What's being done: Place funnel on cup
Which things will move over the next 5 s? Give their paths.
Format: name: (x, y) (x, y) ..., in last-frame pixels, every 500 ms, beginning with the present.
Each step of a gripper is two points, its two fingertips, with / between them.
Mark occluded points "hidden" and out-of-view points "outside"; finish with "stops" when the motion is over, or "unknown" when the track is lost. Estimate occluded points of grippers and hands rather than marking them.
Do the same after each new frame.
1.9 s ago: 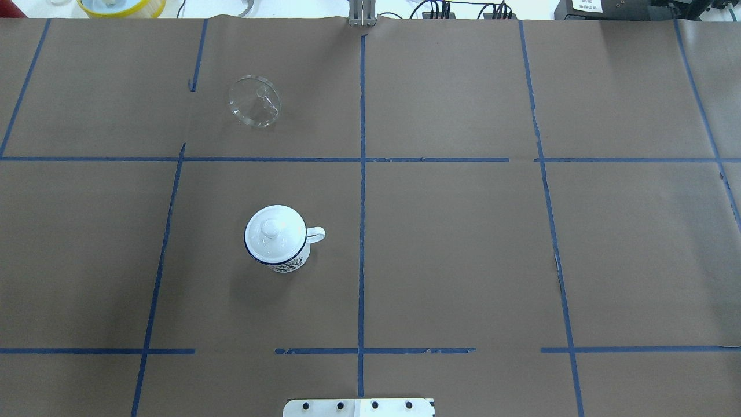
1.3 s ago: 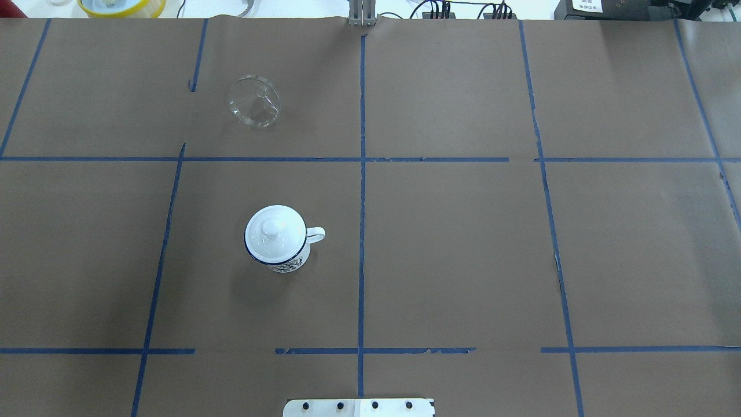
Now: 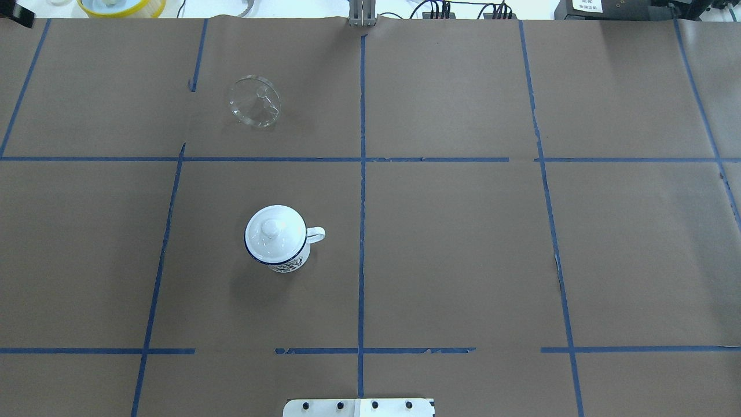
white round lid: (276, 234) (276, 234) (276, 234) (276, 234) (276, 234) (276, 234) (276, 234) (276, 234) (272, 231) (211, 188) (155, 191)
robot's left gripper: (10, 24)/(58, 39) (159, 138)/(206, 136) (234, 205)/(285, 198) (246, 226)/(296, 219) (246, 227)/(296, 220) (252, 227)/(293, 222) (258, 227)/(287, 223) (259, 227)/(286, 224) (259, 221)/(278, 218) (187, 169)/(209, 170) (132, 177)/(153, 181)

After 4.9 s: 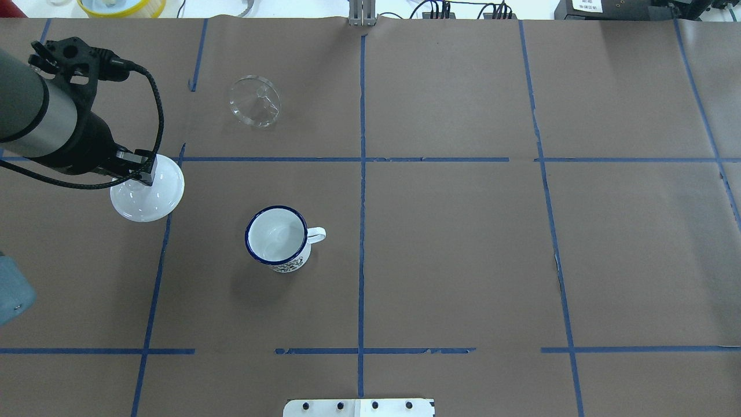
white round lid: (147, 188) (175, 199) (200, 231) (204, 237) stops
clear glass funnel: (255, 102) (255, 102) (255, 102) (255, 102) (255, 102) (255, 102) (255, 102) (255, 102) (255, 102) (255, 99) (262, 89)
robot's left gripper: (130, 175)/(152, 179) (158, 184)/(176, 188) (189, 220)/(205, 224) (192, 230)/(207, 233) (189, 222)/(219, 227) (210, 174)/(252, 155) (260, 135)/(278, 95) (273, 118)/(276, 77) (252, 97)/(249, 56) (253, 86)/(251, 57) (258, 68)/(258, 67)

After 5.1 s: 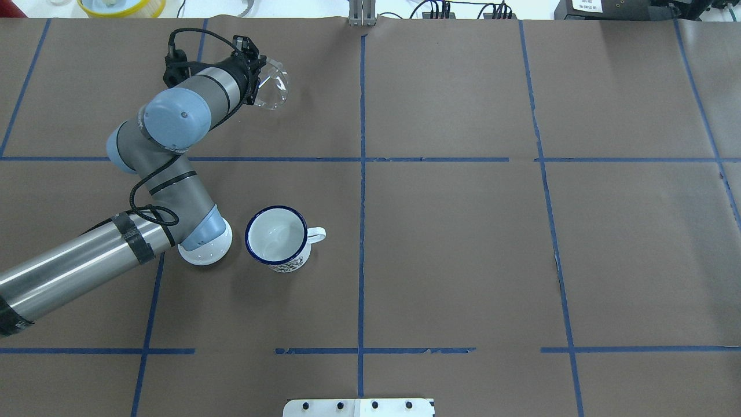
clear glass funnel: (265, 85) (292, 75) (288, 110) (262, 163) (244, 191) (266, 217) (271, 225) (275, 233) stops
robot's left gripper: (262, 61)/(262, 60) (297, 38)/(297, 37) (314, 61)/(315, 59) (285, 140)/(286, 138) (275, 175)/(277, 174) (293, 201)/(294, 200) (296, 224)/(298, 224) (301, 226)/(303, 226) (304, 224)/(306, 224) (300, 220)/(303, 220) (271, 213)/(316, 205)

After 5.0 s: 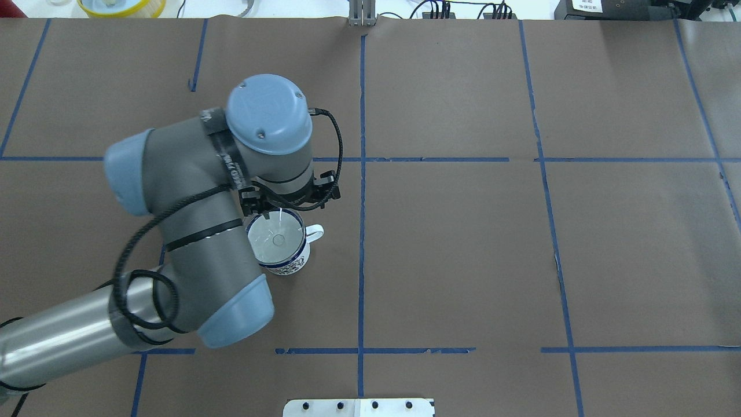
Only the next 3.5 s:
robot's left gripper: (271, 213)/(316, 205) (174, 151)/(228, 155) outside/(36, 119) outside outside outside stops

